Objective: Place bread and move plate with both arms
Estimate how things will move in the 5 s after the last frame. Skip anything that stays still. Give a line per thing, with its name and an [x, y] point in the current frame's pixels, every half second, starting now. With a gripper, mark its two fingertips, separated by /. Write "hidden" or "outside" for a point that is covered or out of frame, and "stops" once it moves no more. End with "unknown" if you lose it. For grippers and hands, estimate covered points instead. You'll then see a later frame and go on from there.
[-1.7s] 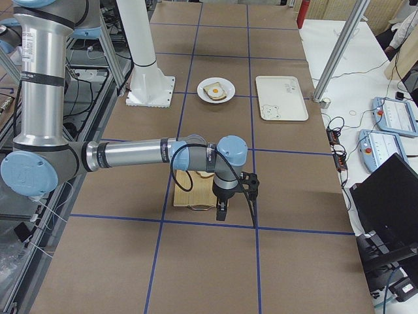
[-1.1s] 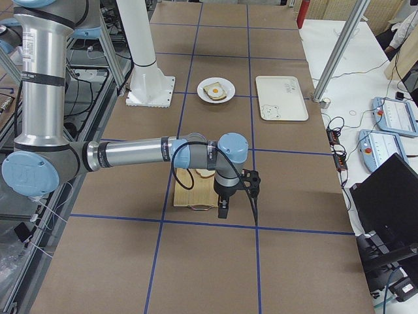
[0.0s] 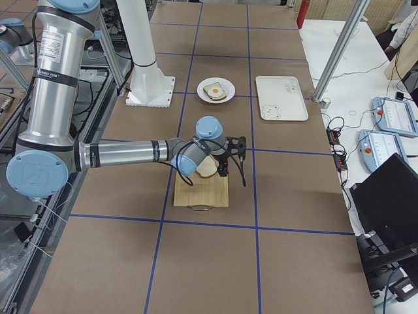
plain bread slice: [206, 167] [206, 167] [206, 167] [206, 167] [206, 167] [206, 167] [206, 167] hidden hidden [214, 91] [215, 91]
robot's right gripper: [228, 154]/[227, 173] [217, 161]/[219, 180] [211, 167]/[213, 179] [208, 169]/[210, 180] [208, 172]/[209, 178] [207, 175]/[208, 176] [205, 175]/[206, 176] [207, 163]/[207, 164] [217, 134]/[217, 135] [228, 103]/[228, 103] [218, 85]/[218, 85]

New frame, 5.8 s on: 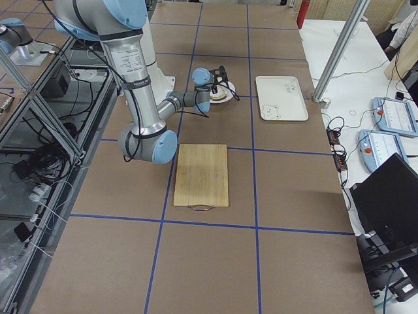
robot's left gripper: outside outside outside outside outside [242, 9]/[238, 11] [231, 35]/[229, 34] [217, 56]/[217, 54] [208, 72]/[208, 70] [208, 80]/[209, 79] [209, 83]/[210, 82]
robot's right gripper: [215, 85]/[215, 85] [216, 87]/[217, 88] [218, 89]/[219, 91] [227, 90]/[230, 103] [249, 116]/[250, 131] [249, 164]/[253, 182] [232, 206]/[238, 228] [221, 218]/[227, 242] stops

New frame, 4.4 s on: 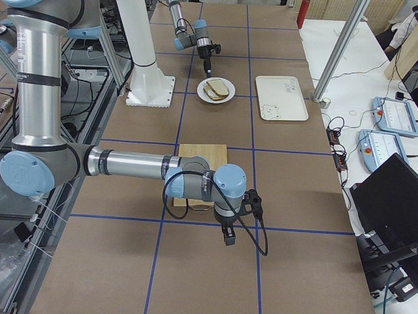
plain bread slice: [218, 88] [218, 88] [218, 88] [218, 88] [220, 86] [245, 82] [267, 86] [285, 89] stops
white round plate: [216, 90] [216, 90] [216, 90] [216, 90] [218, 88] [243, 85] [265, 89] [283, 92] stops
toast with fried egg: [215, 92] [215, 92] [215, 92] [215, 92] [217, 90] [242, 87] [264, 91] [281, 94] stops
robot's left gripper: [208, 79]/[209, 77] [209, 82]/[210, 81] [209, 84]/[210, 83] [209, 82]/[209, 82] [210, 80]/[210, 80] [234, 79]/[234, 79] [263, 83]/[264, 83] [267, 88]/[268, 87] [256, 81]/[261, 80] [248, 57]/[251, 59] [248, 27]/[245, 34]

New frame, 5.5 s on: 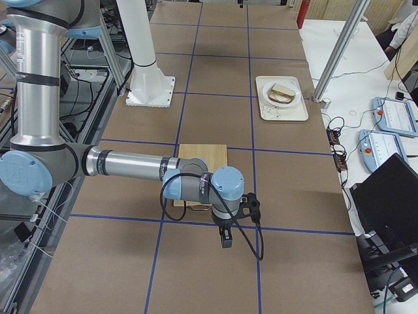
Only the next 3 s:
robot's left gripper: [245, 1]/[240, 8] outside outside stops

